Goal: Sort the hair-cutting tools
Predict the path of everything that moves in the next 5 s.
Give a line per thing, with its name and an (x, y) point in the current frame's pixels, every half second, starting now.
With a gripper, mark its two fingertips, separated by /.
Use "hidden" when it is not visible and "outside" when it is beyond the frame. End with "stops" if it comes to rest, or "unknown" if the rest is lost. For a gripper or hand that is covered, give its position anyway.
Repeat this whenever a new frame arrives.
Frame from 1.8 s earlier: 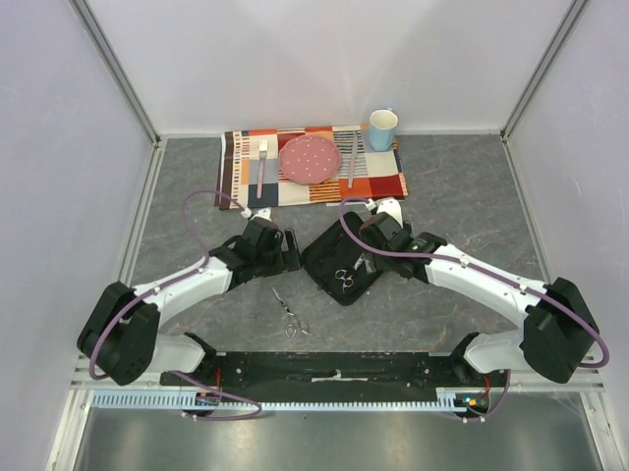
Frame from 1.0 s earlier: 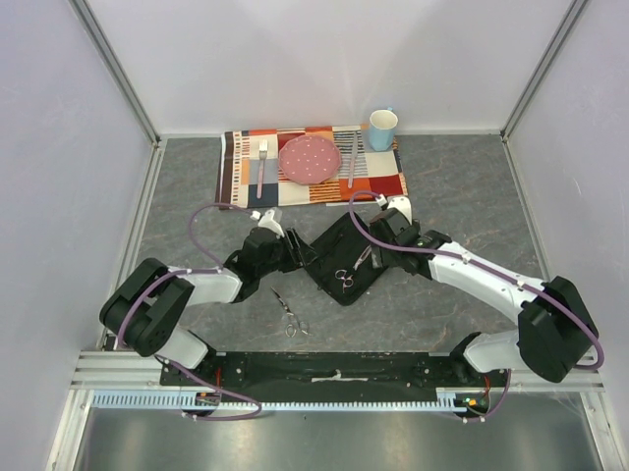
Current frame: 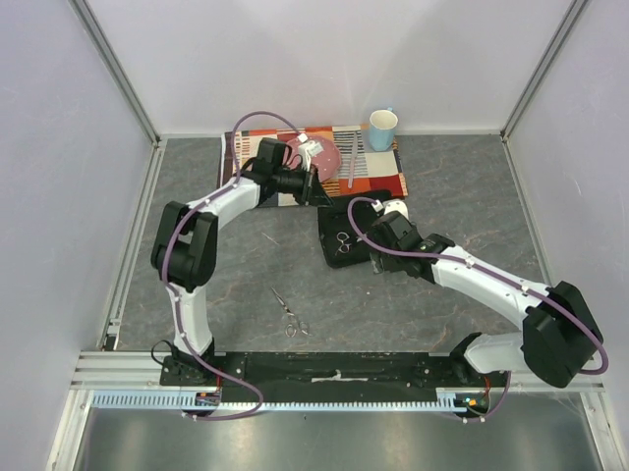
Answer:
black tool case: (358, 229) (355, 268) stops
silver thinning shears: (358, 238) (352, 281) (355, 283) hidden (355, 283) stops
robot's left gripper: (333, 204)/(333, 204) (329, 242)/(330, 243) (325, 213)/(332, 222) (287, 193)/(305, 196) (258, 222)/(277, 221) (245, 232)/(263, 231) (241, 233)/(260, 231) (240, 234)/(259, 233) (259, 232)/(275, 231) (285, 241)/(297, 241) (314, 250)/(314, 250)
robot's right gripper: (376, 262)/(403, 258) (375, 268)/(401, 262) (370, 266)/(397, 259) (335, 304)/(359, 289) (295, 324)/(318, 309) (281, 321)/(302, 311) (285, 314)/(296, 309) (291, 311)/(291, 311) (317, 289)/(317, 289) (380, 273)/(380, 273) (399, 268)/(399, 268)

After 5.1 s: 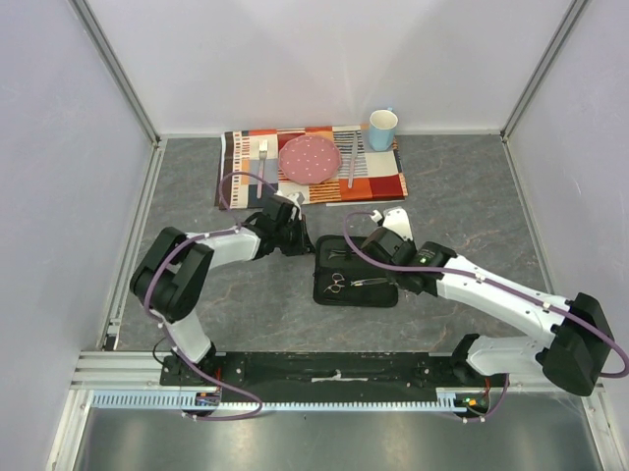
silver pointed scissors: hidden (401, 288) (395, 299) (389, 311) (381, 324) (381, 324) (381, 324) (383, 321) (389, 305) (392, 298) (392, 299)
robot's left gripper: (315, 251)/(315, 251) (336, 223)/(336, 223) (338, 219)/(338, 219) (328, 221)/(328, 221) (326, 227)/(326, 227) (326, 228)/(326, 228) (325, 227)/(325, 227) (324, 233)/(324, 233) (322, 240)/(322, 240) (326, 265)/(326, 265) (327, 266)/(327, 266)
robot's right gripper: (400, 267)/(400, 267) (402, 281)/(402, 281) (388, 302)/(388, 302) (385, 312)/(385, 312) (381, 314)/(393, 307) (379, 313)/(392, 306) (376, 323)/(389, 318) (379, 320)/(379, 320) (383, 294)/(383, 294) (395, 291)/(395, 291) (394, 291)/(394, 291)

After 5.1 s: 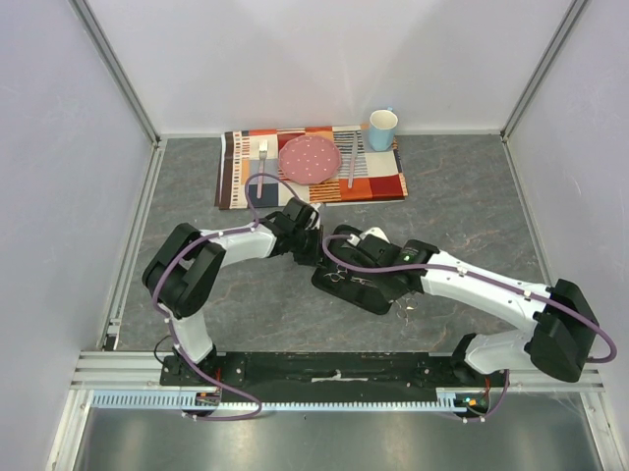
black tool case: (361, 270) (346, 266) (337, 264) (331, 263) (331, 263) (333, 264) (335, 266) (337, 266) stops
silver pointed scissors: (392, 299) (390, 305) (379, 300) (366, 294) (360, 292) (360, 296) (369, 303) (365, 302) (351, 294) (345, 290) (342, 290)
silver thinning shears: (355, 279) (341, 276) hidden hidden hidden hidden hidden hidden hidden hidden hidden
robot's left gripper: (326, 266)/(326, 266) (308, 263)/(308, 263) (290, 261)/(290, 261) (280, 251)/(281, 251) (283, 256)/(284, 256) (293, 255)/(294, 255) (296, 254)/(297, 254) (298, 253)/(298, 253) (303, 253)/(303, 253) stops
robot's right gripper: (394, 292)/(394, 292) (390, 301)/(390, 301) (373, 307)/(373, 307) (364, 298)/(364, 298) (366, 298)/(366, 298) (368, 304)/(368, 304) (371, 306)/(371, 306) (370, 307)/(370, 307) (353, 296)/(353, 296) (346, 296)/(346, 296) (342, 295)/(342, 295)

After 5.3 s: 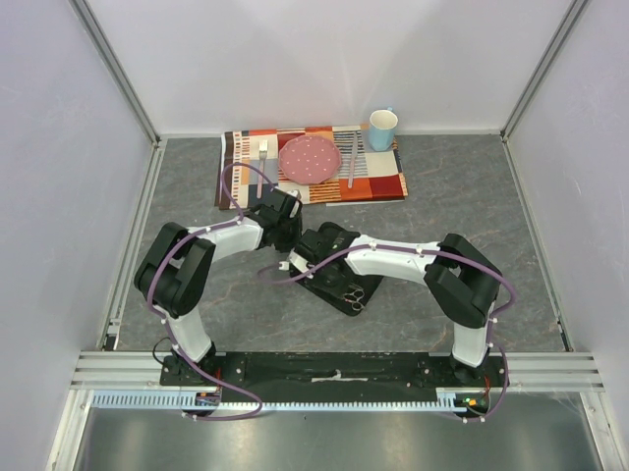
silver pointed scissors: (339, 289) (339, 295) (340, 300) (340, 303) (340, 303) (340, 303) (339, 304) (337, 304) (335, 304) (332, 300) (331, 299)
robot's right gripper: (337, 297)/(340, 291) (330, 281)/(335, 272) (352, 302)/(359, 291) (354, 314)/(360, 302) (351, 317)/(358, 306) (352, 315)/(357, 306) (353, 314)/(359, 305) (352, 316)/(357, 310) (344, 317)/(348, 311) (341, 313)/(345, 306) (339, 310)/(343, 303)

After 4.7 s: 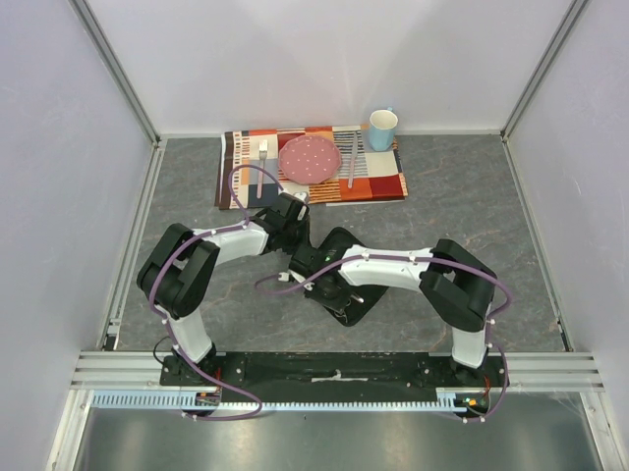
robot's left gripper: (313, 253)/(313, 253) (313, 252)/(313, 252) (313, 252)/(313, 252) (313, 252)/(313, 252) (313, 252)/(313, 252) (314, 252)/(314, 252) (321, 254)/(321, 254) (323, 233)/(324, 233) (365, 202)/(366, 202) (363, 225)/(363, 225) (345, 237)/(345, 237)
robot's right gripper: (340, 311)/(344, 304) (340, 310)/(343, 302) (340, 309)/(343, 302) (340, 308)/(343, 301) (341, 305)/(344, 297) (338, 309)/(343, 298) (341, 280)/(350, 264) (379, 266)/(379, 266) (341, 331)/(341, 331) (334, 336)/(334, 336) (360, 327)/(360, 327)

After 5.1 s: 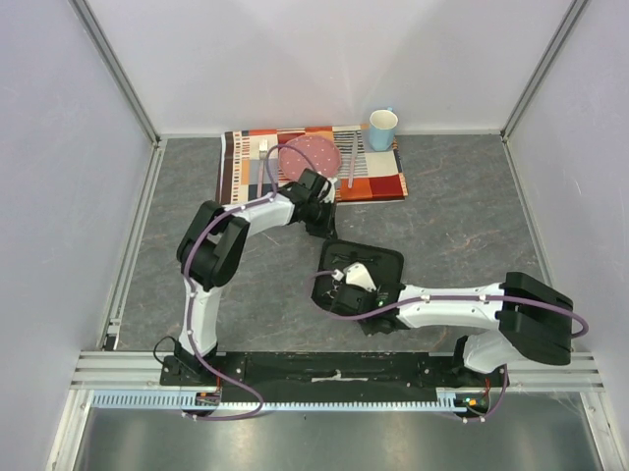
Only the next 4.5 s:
black tool case: (358, 281) (356, 282) (355, 284) (354, 284) (354, 284) (344, 286) (328, 291) stops
silver pointed scissors: hidden hidden (374, 303) (374, 302) (374, 301) (364, 289) (349, 277) stops
silver thinning shears: (352, 293) (355, 293) (358, 292) (358, 292) (357, 292) (349, 290) (338, 288) stops
robot's left gripper: (337, 240)/(337, 240) (304, 271)/(304, 271) (293, 269)/(293, 269) (318, 236)/(318, 236) (322, 257)/(322, 257) (305, 276)/(305, 276) (293, 293)/(293, 293) (280, 293)/(285, 293) (284, 295)/(293, 295) (291, 297)/(303, 297)
robot's right gripper: (373, 322)/(373, 322) (386, 291)/(386, 291) (382, 280)/(382, 280) (400, 314)/(400, 314) (392, 310)/(392, 310) (387, 287)/(387, 287) (358, 266)/(358, 266) (363, 266)/(371, 263) (364, 274)/(374, 270) (365, 280)/(374, 276)

